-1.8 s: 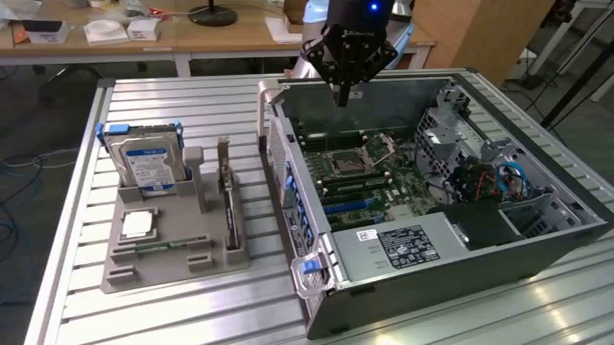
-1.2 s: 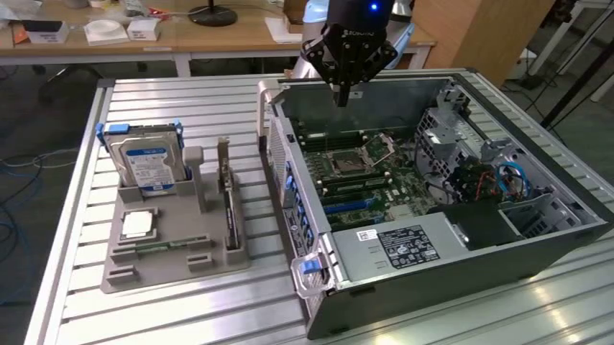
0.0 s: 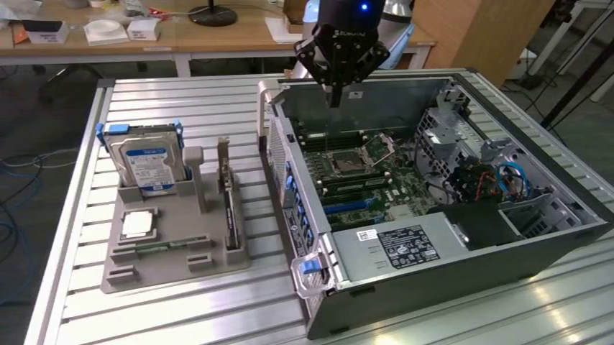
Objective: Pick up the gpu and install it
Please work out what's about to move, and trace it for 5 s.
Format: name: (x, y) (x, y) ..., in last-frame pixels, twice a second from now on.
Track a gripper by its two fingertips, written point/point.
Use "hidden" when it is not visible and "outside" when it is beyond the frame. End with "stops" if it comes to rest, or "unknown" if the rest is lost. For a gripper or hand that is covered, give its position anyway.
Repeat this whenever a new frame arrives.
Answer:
gripper: (332, 105)/(331, 105) (327, 105)/(326, 106) (322, 106)/(321, 106) (318, 106)/(317, 106) (312, 107)/(312, 107) (307, 107)/(306, 107) (301, 108)/(301, 108) (294, 109)/(294, 109) (288, 109)/(287, 109) (282, 110)/(281, 110) (276, 111)/(276, 111)

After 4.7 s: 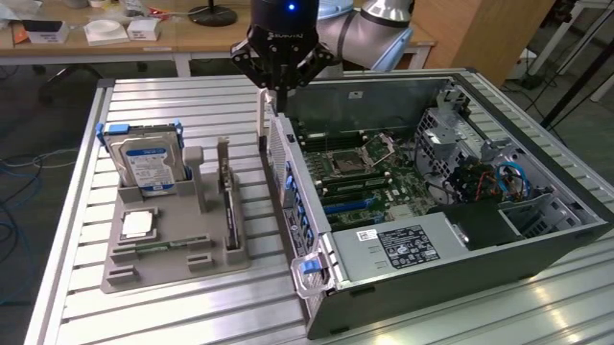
gripper: (279, 110)/(279, 110) (274, 111)/(274, 111) (268, 112)/(268, 112) (262, 112)/(261, 112) (255, 113)/(254, 113) (247, 113)/(247, 113) (238, 114)/(238, 114) (230, 115)/(230, 115) (224, 115)/(224, 115) stops

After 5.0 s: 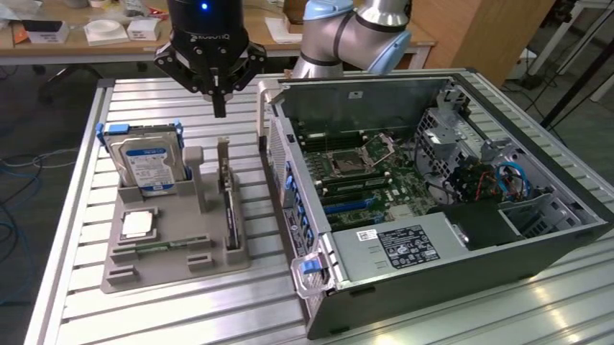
gripper: (220, 116)/(220, 116) (220, 116)/(220, 116) (220, 116)/(219, 116) (228, 115)/(212, 116) (234, 114)/(206, 116) (234, 114)/(206, 116) (234, 115)/(206, 116) (234, 116)/(206, 117) (234, 118)/(206, 119) (235, 120)/(206, 121) (235, 123)/(207, 124)

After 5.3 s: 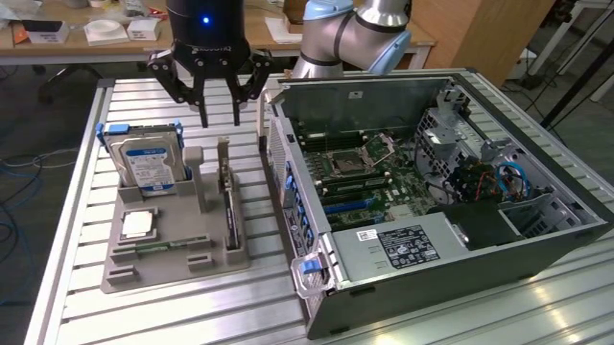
gripper: (235, 124)/(207, 126) (236, 127)/(207, 128) (236, 130)/(208, 132) (236, 133)/(208, 135) (237, 136)/(208, 138) (237, 140)/(209, 142) (238, 144)/(210, 146) (238, 148)/(210, 150) (239, 151)/(210, 154) (239, 155)/(211, 157) (239, 159)/(212, 161)

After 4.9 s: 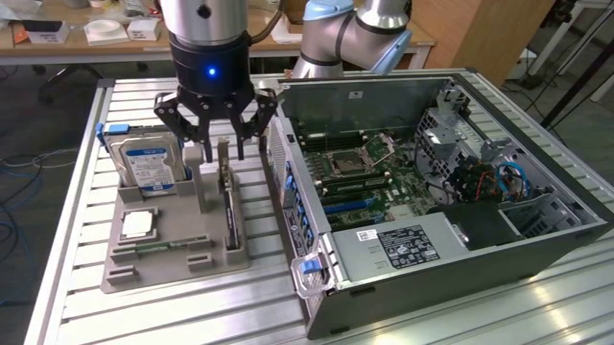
gripper: (239, 158)/(211, 160) (240, 162)/(212, 164) (240, 165)/(212, 167) (240, 169)/(213, 171) (241, 173)/(214, 175) (241, 177)/(214, 179) (241, 180)/(215, 182) (242, 183)/(215, 185) (242, 185)/(215, 187) (242, 188)/(216, 190) (242, 191)/(216, 193)

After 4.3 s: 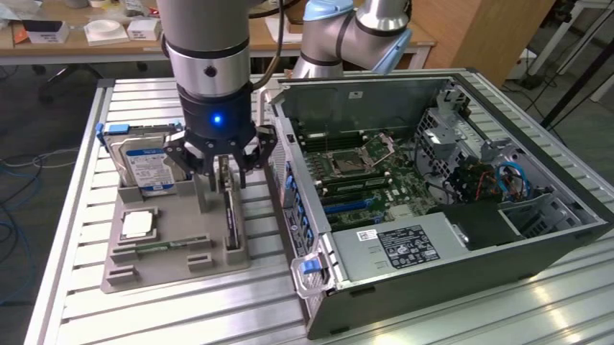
gripper: (242, 186)/(216, 189) (242, 190)/(216, 192) (242, 193)/(217, 195) (242, 196)/(217, 198) (242, 197)/(217, 200) (242, 197)/(217, 200) (242, 199)/(217, 202) (243, 202)/(218, 205) (242, 206)/(217, 209) stops

